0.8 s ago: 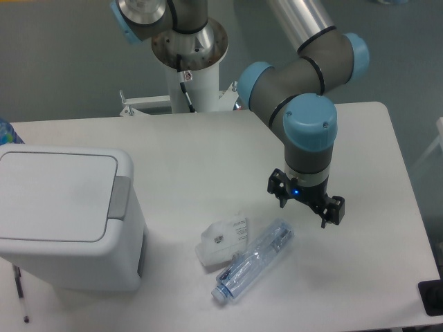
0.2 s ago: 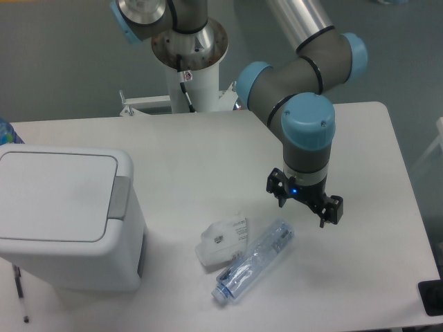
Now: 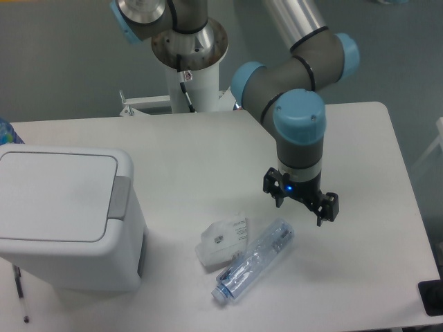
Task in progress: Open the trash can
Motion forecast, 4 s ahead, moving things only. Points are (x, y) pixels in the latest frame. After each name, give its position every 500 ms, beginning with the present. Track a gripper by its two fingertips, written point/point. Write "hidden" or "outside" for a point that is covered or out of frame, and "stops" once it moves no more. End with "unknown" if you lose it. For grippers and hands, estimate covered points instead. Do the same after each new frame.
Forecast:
white trash can lid: (55, 196) (55, 196) (55, 196) (55, 196) (55, 196) (54, 195) (51, 192) (5, 169) (5, 169)
gripper: (319, 222)/(282, 205) (309, 220)/(265, 213) (272, 223)/(223, 217) (226, 219)/(173, 212) (189, 213)/(135, 205) (182, 213)/(128, 205) (181, 214)/(129, 206) (182, 214)/(129, 206) (223, 214)/(170, 210)

